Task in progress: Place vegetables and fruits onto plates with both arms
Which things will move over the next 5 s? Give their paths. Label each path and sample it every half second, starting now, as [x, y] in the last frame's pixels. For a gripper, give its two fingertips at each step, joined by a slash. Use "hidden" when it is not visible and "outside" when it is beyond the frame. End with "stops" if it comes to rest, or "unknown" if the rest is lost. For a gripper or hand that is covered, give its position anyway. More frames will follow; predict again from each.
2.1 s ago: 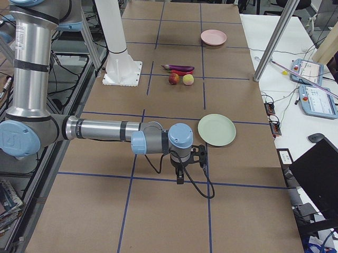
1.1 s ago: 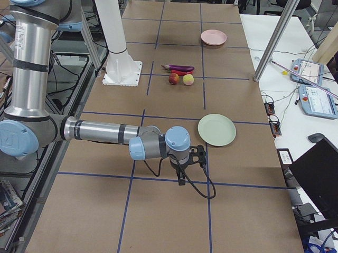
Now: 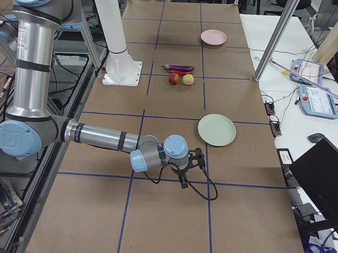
red pomegranate: [174, 79] [174, 79] [174, 79] [174, 79] [174, 79] [174, 79] [174, 79] [175, 78] [176, 76] [183, 83] [198, 102]
robot's left gripper: outside/[188, 2] outside/[188, 2] outside/[188, 1] outside/[190, 3] [191, 0]/[189, 4] [191, 0]/[189, 4] [191, 0]/[189, 4] outside/[188, 4] outside/[187, 3] [189, 2]/[187, 6] [193, 11]/[191, 15]
robot's right gripper: [180, 165]/[184, 183] [187, 135]/[189, 151] [190, 98]/[188, 112] [186, 78]/[184, 90] [181, 72]/[179, 82] [175, 74]/[173, 82] [176, 72]/[173, 81] [177, 73]/[174, 81] [178, 71]/[176, 78] [183, 75]/[181, 83] [202, 98]/[200, 107]

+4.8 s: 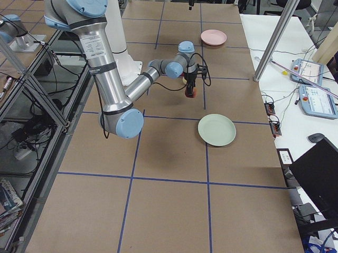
red pomegranate: [191, 92] [210, 116] [214, 125] [216, 132] [217, 136] stops
yellow peach: [188, 80] [188, 80] [188, 80] [188, 80] [188, 80] hidden hidden [188, 80] [188, 79] [194, 82] [200, 85]
purple eggplant: hidden [178, 68] [178, 68] [178, 68] [179, 68] [179, 68] [191, 55] [207, 40] [212, 33] [214, 33] [215, 34]
robot's left gripper: [192, 7]/[190, 10] [191, 23]/[189, 25] [188, 42]/[185, 45] [183, 54]/[180, 58] [177, 63]/[173, 68] [175, 66]/[173, 69] [186, 58]/[185, 60] [202, 41]/[202, 43] [208, 34]/[208, 36] [210, 34]/[210, 35] [211, 33]/[211, 36]
robot's right gripper: [194, 88]/[192, 97] [213, 112]/[212, 120] [219, 122]/[218, 131] [221, 120]/[220, 131] [221, 110]/[220, 122] [217, 99]/[215, 111] [202, 79]/[196, 89] [191, 71]/[186, 80] [191, 73]/[185, 81] [192, 75]/[186, 83] [197, 75]/[192, 82]

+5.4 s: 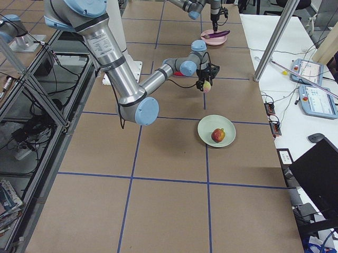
yellow peach: [205, 87] [210, 102] [216, 117] [218, 124] stops
red chili pepper: [181, 73] [181, 73] [181, 73] [181, 73] [181, 73] [182, 72] [192, 61] [202, 49] [212, 38] [216, 39] [219, 39]
robot's left gripper: [213, 31]/[214, 34] [211, 31]/[213, 36] [209, 35]/[212, 40] [200, 49]/[203, 52] [183, 64]/[183, 69] [177, 68]/[175, 74] [176, 72]/[175, 74] [190, 58]/[190, 60] [207, 39]/[208, 41] [216, 34]/[216, 36] [216, 30]/[217, 36]
robot's right gripper: [208, 84]/[203, 92] [218, 106]/[214, 114] [221, 116]/[217, 125] [220, 110]/[215, 120] [218, 98]/[213, 109] [218, 96]/[213, 106] [219, 94]/[214, 105] [218, 90]/[213, 102] [203, 90]/[198, 102] [201, 89]/[196, 102] [199, 94]/[192, 107]

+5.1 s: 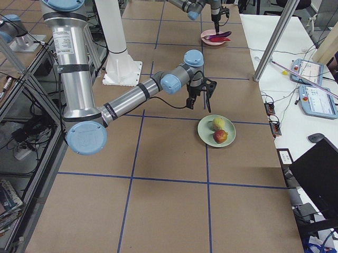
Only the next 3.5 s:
robot's left gripper: [216, 29]/[217, 36] [214, 14]/[213, 19] outside/[209, 2] outside outside outside outside outside
robot's right gripper: [198, 96]/[192, 108] [198, 108]/[195, 121] [201, 127]/[200, 142] [195, 143]/[195, 160] [186, 147]/[186, 164] [180, 147]/[180, 164] [178, 146]/[180, 163] [176, 148]/[179, 164]

